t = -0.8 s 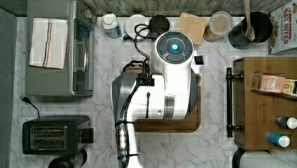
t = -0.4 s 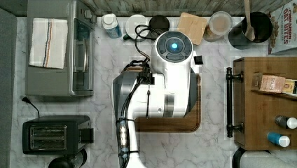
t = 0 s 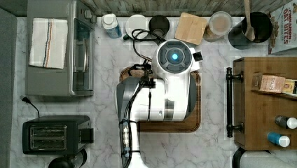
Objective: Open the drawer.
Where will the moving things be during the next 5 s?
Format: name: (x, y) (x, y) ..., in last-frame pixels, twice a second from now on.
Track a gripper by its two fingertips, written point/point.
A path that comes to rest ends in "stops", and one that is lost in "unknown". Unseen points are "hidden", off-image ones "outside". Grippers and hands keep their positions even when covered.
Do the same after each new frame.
wooden drawer with black handle: (268, 103) (268, 103) (268, 103) (268, 103) (268, 103) (268, 103) (268, 103) (268, 103) (266, 103) (257, 103) (240, 103)
gripper: (174, 79)/(153, 68) (189, 86)/(167, 82) (221, 87)/(199, 83) (240, 95)/(218, 90) (241, 96)/(219, 92) (238, 97)/(217, 95) (234, 99)/(214, 97) (235, 99)/(216, 96) (231, 103)/(212, 101) (222, 106)/(204, 102) (204, 103)/(186, 100)

